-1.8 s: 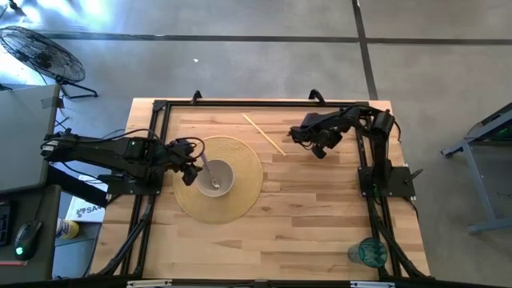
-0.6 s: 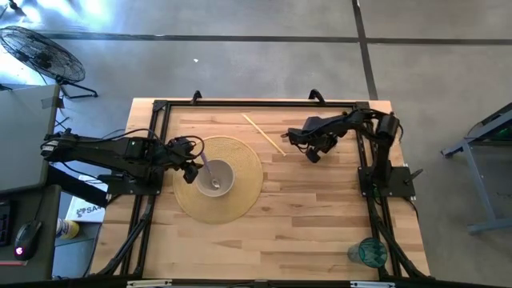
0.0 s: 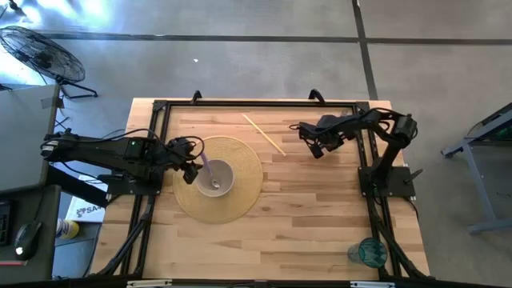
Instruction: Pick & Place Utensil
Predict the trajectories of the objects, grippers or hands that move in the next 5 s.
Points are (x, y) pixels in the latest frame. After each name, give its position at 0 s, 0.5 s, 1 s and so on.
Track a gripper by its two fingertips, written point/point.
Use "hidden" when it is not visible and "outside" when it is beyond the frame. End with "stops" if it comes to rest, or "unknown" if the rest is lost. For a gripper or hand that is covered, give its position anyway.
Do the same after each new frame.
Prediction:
teal-handled fork: (336, 131) (338, 138) (330, 151) (329, 154) (329, 154) (330, 154) (330, 154) (324, 157) (301, 155) (272, 160) (243, 178)
robot's left gripper: (197, 158)/(203, 165) (197, 157)/(203, 165) (197, 157)/(203, 165) (197, 157)/(203, 165) (197, 157)/(203, 165) (197, 157)/(203, 165) (197, 156)/(203, 163) (199, 155)/(205, 162) (200, 153)/(206, 160) (198, 152)/(204, 160) (183, 146)/(190, 152)
robot's right gripper: (336, 144)/(336, 144) (332, 154)/(332, 154) (332, 171)/(332, 171) (328, 154)/(329, 154) (328, 149)/(334, 149) (329, 150)/(336, 152) (330, 152)/(331, 152) (322, 153)/(323, 153) (298, 145)/(298, 145) (263, 153)/(263, 153) (229, 174)/(229, 174)

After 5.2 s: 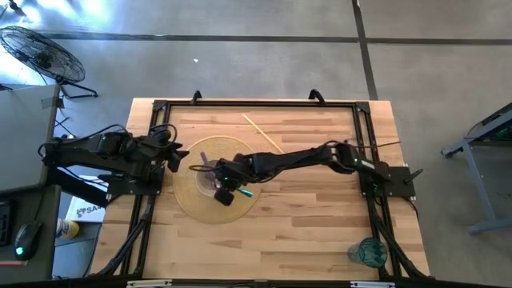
teal-handled fork: (232, 186) (226, 183) stops
robot's right gripper: (222, 182)/(222, 182) (215, 180)/(215, 179) (214, 178)/(214, 178) (214, 179)/(214, 178) (214, 179)/(215, 178) (214, 181)/(215, 178) (225, 169)/(226, 166) (258, 145)/(259, 143) (278, 141)/(278, 141) (296, 159)/(296, 159) (310, 178)/(310, 177)

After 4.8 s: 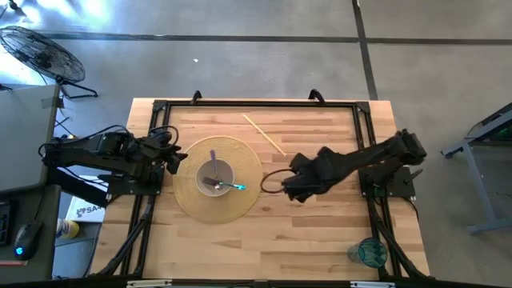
robot's right gripper: (307, 171)/(307, 171) (313, 188)/(313, 188) (325, 210)/(325, 210) (335, 223)/(335, 223) (334, 230)/(336, 228) (337, 245)/(345, 238) (344, 247)/(357, 234) (347, 253)/(362, 239) (349, 254)/(364, 240) (350, 255)/(364, 241) (354, 259)/(367, 243)

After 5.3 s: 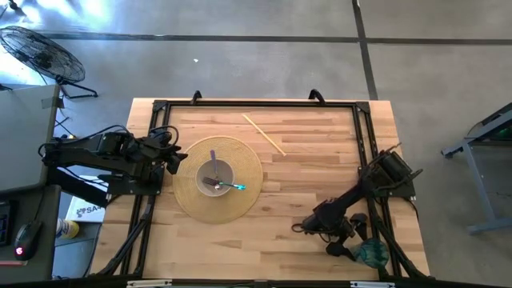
translucent green cup: (370, 253) (374, 253) (376, 252) (363, 250) (347, 219) (330, 194) (310, 182) (297, 173) (295, 173) stops
robot's right gripper: (356, 260)/(368, 244) (363, 265)/(373, 246) (367, 264)/(376, 248) (354, 261)/(366, 246) (334, 228)/(348, 216) (319, 199)/(335, 193) (294, 188)/(311, 190) (280, 177)/(297, 182) stops

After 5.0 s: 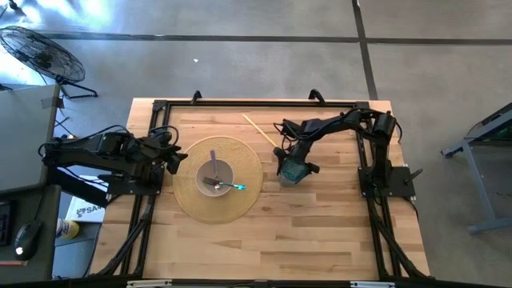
robot's right gripper: (277, 175)/(294, 183) (274, 174)/(291, 182) (275, 170)/(291, 180) (275, 173)/(292, 182) (278, 178)/(296, 187) (282, 173)/(299, 182) (292, 164)/(309, 172) (321, 162)/(339, 164) (333, 158)/(349, 154) (329, 181)/(341, 168) (305, 192)/(312, 178)

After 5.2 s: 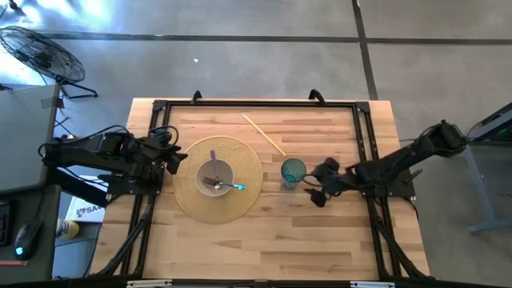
translucent green cup: (293, 174) (293, 174) (293, 174) (291, 175) (281, 169) (264, 154) (250, 142) (242, 141) stops
robot's right gripper: (304, 190)/(311, 174) (302, 190)/(307, 172) (295, 191)/(300, 172) (285, 191)/(289, 173) (278, 187)/(283, 171) (264, 168)/(270, 154) (242, 155)/(249, 141) (234, 154)/(240, 139) (235, 152)/(241, 137) (235, 154)/(242, 139) (236, 155)/(244, 139)

